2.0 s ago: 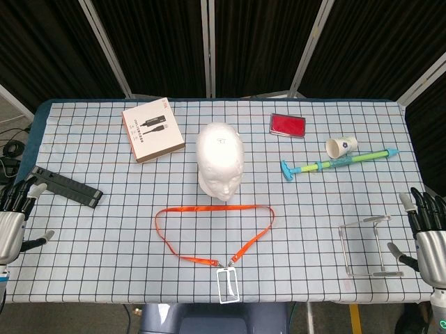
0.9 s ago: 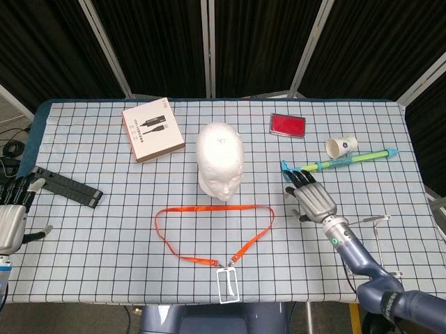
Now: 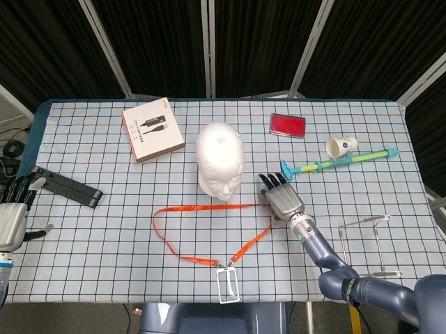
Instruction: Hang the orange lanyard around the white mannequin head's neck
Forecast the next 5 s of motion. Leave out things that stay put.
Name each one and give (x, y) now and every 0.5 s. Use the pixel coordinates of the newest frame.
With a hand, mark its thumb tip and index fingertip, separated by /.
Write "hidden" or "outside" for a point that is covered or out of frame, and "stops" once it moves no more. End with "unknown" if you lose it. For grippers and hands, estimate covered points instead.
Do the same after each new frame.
left robot hand: (52, 225)/(45, 179) (52, 225)/(45, 179) (51, 225)/(44, 179) (56, 224)/(51, 178) (84, 219)/(86, 175) (144, 209)/(153, 191) (165, 214)/(171, 202) (167, 216)/(172, 209) (168, 216)/(170, 214) (170, 216)/(172, 215) (157, 206)/(160, 205)
right robot hand: (268, 208)/(261, 196) (262, 207)/(255, 197) (258, 209)/(252, 201) (261, 212)/(257, 208) (268, 214)/(266, 210) (272, 214)/(269, 211) (272, 214)/(269, 211) (273, 213)/(270, 210) stops

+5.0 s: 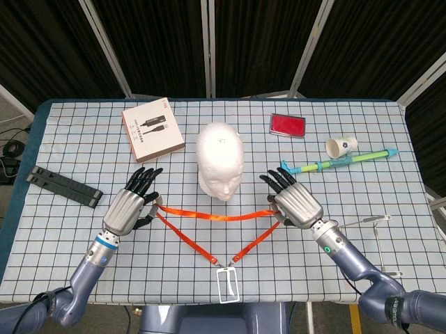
orange lanyard with white badge holder: (220, 244) (217, 216) (215, 194) (220, 173) (223, 161) (230, 159) (244, 163) stops
left robot hand: (157, 206)/(160, 205) (155, 182)/(159, 180) (153, 161)/(156, 160) (156, 144)/(159, 143) (160, 133)/(163, 130) (163, 132)/(162, 117) (168, 140)/(157, 98) (125, 157)/(116, 107) (81, 189)/(70, 139) (67, 206)/(55, 157) (63, 209)/(51, 160)
right robot hand: (275, 213)/(272, 210) (269, 198)/(268, 195) (268, 174)/(268, 170) (278, 147)/(280, 144) (281, 130)/(283, 126) (279, 122)/(283, 106) (283, 126)/(289, 80) (322, 130)/(318, 92) (319, 173)/(304, 151) (290, 199)/(274, 187) (265, 209)/(251, 198)

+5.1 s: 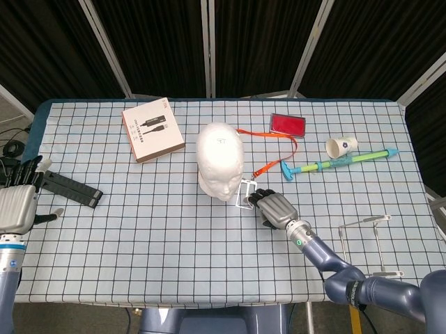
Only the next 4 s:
orange lanyard with white badge holder: (247, 164) (246, 165) (245, 168) (243, 176) (240, 185) (237, 193) (236, 197) stops
left robot hand: (63, 209)/(51, 161) (64, 210)/(54, 162) (66, 210)/(55, 162) (66, 210)/(56, 162) (66, 211)/(56, 162) (67, 211)/(58, 163) (67, 212)/(58, 164) (65, 215)/(56, 167) (61, 225)/(52, 176)
right robot hand: (260, 211)/(246, 200) (254, 219)/(240, 208) (250, 229)/(235, 218) (249, 242)/(232, 232) (248, 257)/(231, 249) (250, 270)/(233, 263) (258, 270)/(240, 262) (293, 242)/(275, 224) (355, 232)/(348, 191)

